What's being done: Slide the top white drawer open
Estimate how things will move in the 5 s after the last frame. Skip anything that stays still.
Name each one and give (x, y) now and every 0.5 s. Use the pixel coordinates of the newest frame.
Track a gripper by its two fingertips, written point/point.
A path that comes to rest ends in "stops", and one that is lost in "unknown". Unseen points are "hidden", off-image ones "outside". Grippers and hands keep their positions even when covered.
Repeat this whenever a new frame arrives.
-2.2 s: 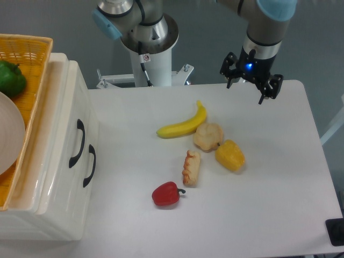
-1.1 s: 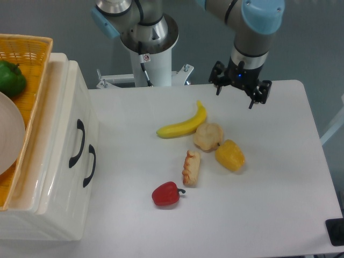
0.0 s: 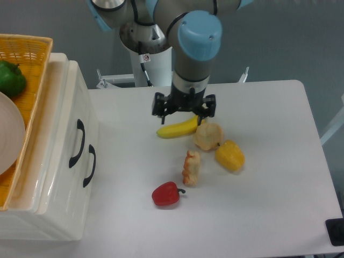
gripper: (196, 123)/(162, 122) (170, 134)/(136, 133) (149, 140)/(114, 137) (133, 143)/(99, 141) (121, 144)/(86, 142) (119, 145)/(84, 142) (117, 146)/(82, 143) (116, 147)/(82, 144) stops

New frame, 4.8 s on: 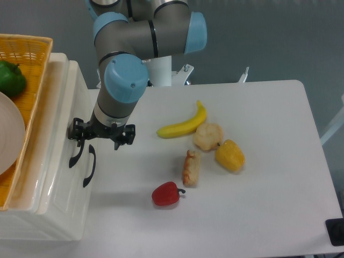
top white drawer: (23, 143) (23, 143) (25, 143) (28, 143) (30, 143) (35, 143) (40, 143) (48, 143) (58, 144) (69, 144) (80, 143)
gripper: (114, 147)/(80, 144) (114, 147)/(80, 145) (117, 148)/(83, 145) (119, 148)/(85, 145) (123, 147)/(89, 144) (127, 146)/(93, 144) (132, 146)/(98, 144) (139, 146)/(105, 145) (150, 147)/(116, 146) (161, 147)/(127, 145) (172, 146)/(138, 144)

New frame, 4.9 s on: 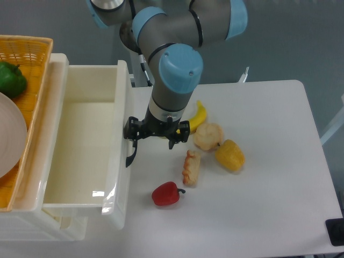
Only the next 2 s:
top white drawer: (78, 143) (85, 143) (91, 143) stops
gripper: (170, 146)/(137, 144) (179, 145)/(146, 144) (182, 145)/(149, 144) stops

